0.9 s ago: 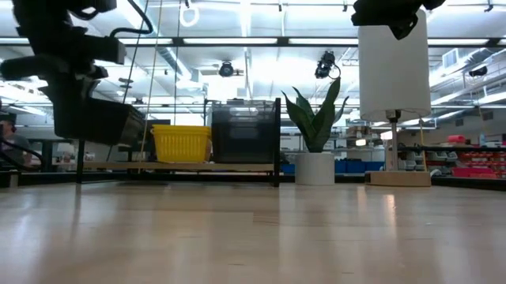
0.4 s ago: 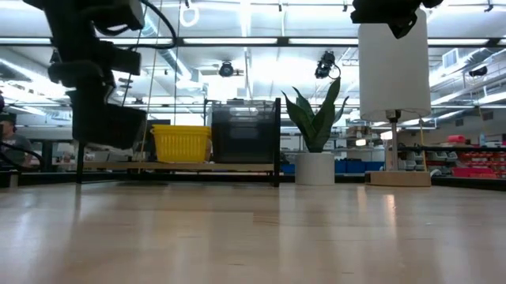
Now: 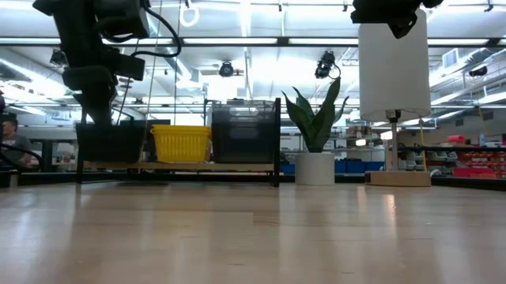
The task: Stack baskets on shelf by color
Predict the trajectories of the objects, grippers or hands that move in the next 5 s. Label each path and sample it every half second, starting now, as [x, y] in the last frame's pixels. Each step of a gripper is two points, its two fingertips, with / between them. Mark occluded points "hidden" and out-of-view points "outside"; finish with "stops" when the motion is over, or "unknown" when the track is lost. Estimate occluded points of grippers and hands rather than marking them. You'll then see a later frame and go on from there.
black plastic basket: [111, 143] [113, 143] [117, 144] [117, 144] [117, 144] [117, 144] [117, 144] [117, 144] [125, 144] stops
robot's left gripper: [109, 132]/[108, 133] [111, 129]/[111, 130] [118, 120]/[118, 121] [127, 110]/[129, 111] [133, 105]/[135, 105] [126, 122]/[125, 125] [124, 125]/[121, 128] [123, 127]/[121, 128] [123, 127]/[122, 127] [127, 125]/[124, 127] [128, 121]/[124, 124]
robot's right gripper: [352, 8]/[349, 20] [353, 7]/[349, 20] [353, 7]/[350, 20] [354, 5]/[350, 19] [353, 3]/[349, 16] [354, 1]/[349, 15] outside/[350, 14] outside/[352, 11] stops

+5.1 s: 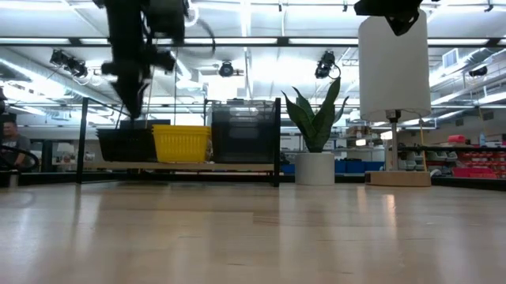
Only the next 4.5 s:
robot's left gripper: [136, 115]/[133, 117] [167, 37]/[162, 27] [158, 44]/[152, 35] [148, 53]/[142, 44] [135, 64]/[127, 55] [132, 62]/[125, 51] stops
robot's right gripper: outside/[352, 12] [363, 30]/[356, 41] [382, 51]/[379, 57] [382, 40]/[381, 42] [385, 28]/[384, 30] stops

